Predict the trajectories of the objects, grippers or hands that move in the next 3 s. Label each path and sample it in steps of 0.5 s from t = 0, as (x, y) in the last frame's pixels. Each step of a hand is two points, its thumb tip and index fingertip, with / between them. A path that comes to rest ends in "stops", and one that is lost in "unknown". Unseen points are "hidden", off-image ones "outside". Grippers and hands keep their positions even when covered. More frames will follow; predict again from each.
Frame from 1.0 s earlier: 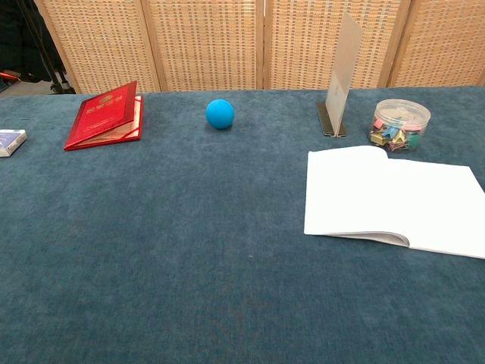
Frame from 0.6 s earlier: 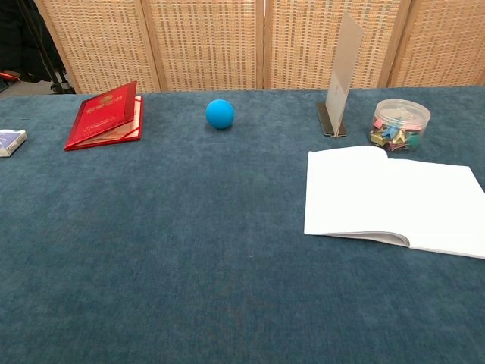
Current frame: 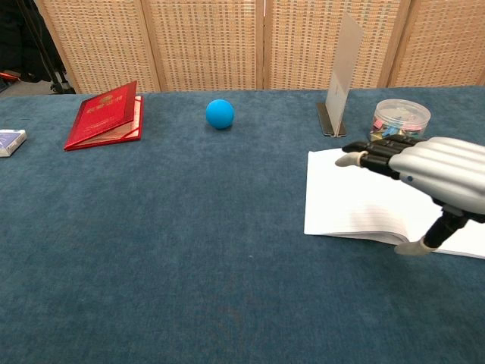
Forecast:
white notebook with yellow and grey cover: (397, 200) (397, 200) (397, 200) (397, 200) (396, 191) (409, 179) (449, 157)
silver five-fingered robot hand: (396, 249)/(336, 163) (360, 246)/(305, 173) (355, 248)/(301, 175) (354, 244)/(303, 173) (348, 215)/(308, 171) (365, 188)/(333, 148) (450, 164)/(448, 126)

